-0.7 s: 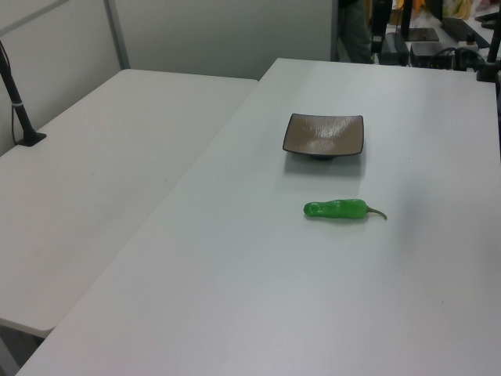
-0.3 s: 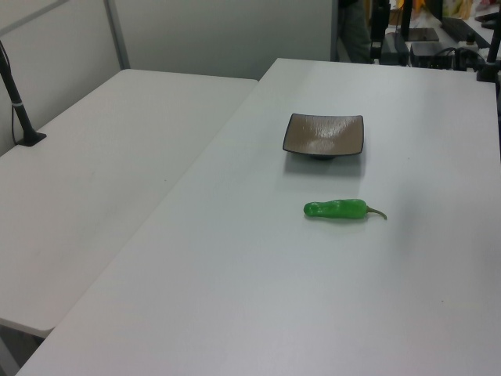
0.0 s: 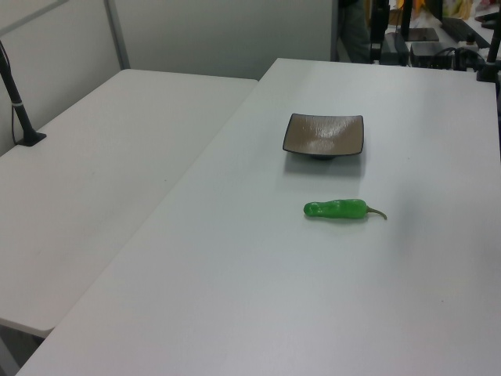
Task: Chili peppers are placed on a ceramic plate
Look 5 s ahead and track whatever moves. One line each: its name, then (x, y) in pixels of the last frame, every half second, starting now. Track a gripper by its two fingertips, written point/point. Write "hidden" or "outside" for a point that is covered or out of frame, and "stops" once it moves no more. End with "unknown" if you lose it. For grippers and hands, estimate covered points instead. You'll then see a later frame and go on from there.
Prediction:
green chili pepper: (341, 209) (341, 209) (341, 209) (341, 209) (341, 209) (341, 209) (341, 209) (341, 209) (341, 187) (354, 145) (363, 114)
gripper: (377, 46)/(374, 59) (370, 61)/(370, 75) (352, 98)/(352, 116) (328, 154)/(324, 173) (327, 180)/(324, 202) (333, 189)/(330, 213) (338, 198)/(337, 221) (337, 210)/(338, 220) (335, 193)/(336, 204) (349, 147)/(350, 156) (361, 115)/(364, 121)

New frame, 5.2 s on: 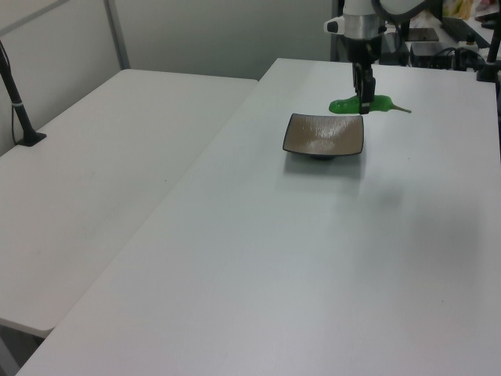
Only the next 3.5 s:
green chili pepper: (365, 104) (342, 110) (324, 122) (315, 135) stops
gripper: (361, 108)/(364, 115) (338, 112)/(339, 118) (320, 124)/(320, 131) (314, 122)/(313, 135) (316, 109)/(315, 125) (352, 78)/(348, 90) (405, 52)/(403, 64) (384, 63)/(381, 77)

